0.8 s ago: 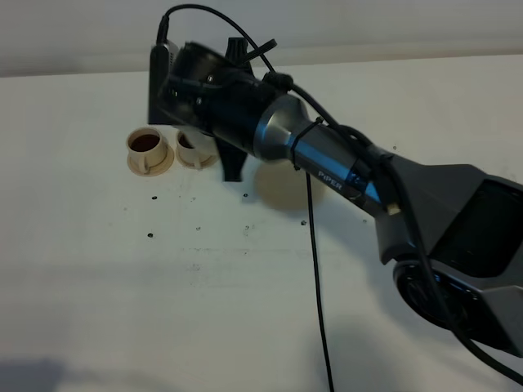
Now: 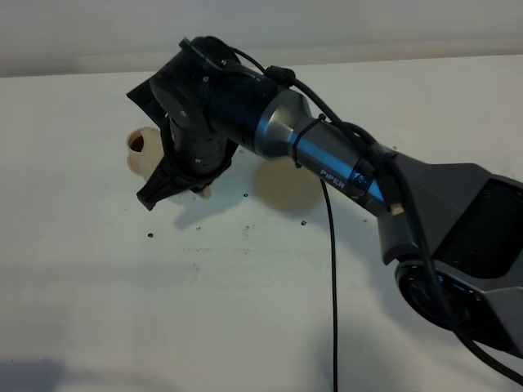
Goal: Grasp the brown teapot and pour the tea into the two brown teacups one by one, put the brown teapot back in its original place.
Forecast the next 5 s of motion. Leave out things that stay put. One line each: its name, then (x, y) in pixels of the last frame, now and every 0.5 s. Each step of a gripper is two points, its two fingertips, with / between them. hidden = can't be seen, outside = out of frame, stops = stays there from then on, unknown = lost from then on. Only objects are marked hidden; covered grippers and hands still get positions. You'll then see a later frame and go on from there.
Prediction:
brown teapot: (177, 157) (212, 161) (247, 164) (282, 168) (287, 169) (288, 173) stops
black robot gripper: (197, 191)/(207, 185) (230, 192)/(240, 187) (264, 193)/(273, 188) (297, 194)/(307, 189) (301, 197)/(311, 192) (302, 201)/(311, 196) (295, 200)/(316, 195) (290, 196)/(325, 185) (314, 222)/(361, 204) (402, 332)/(441, 325) outside

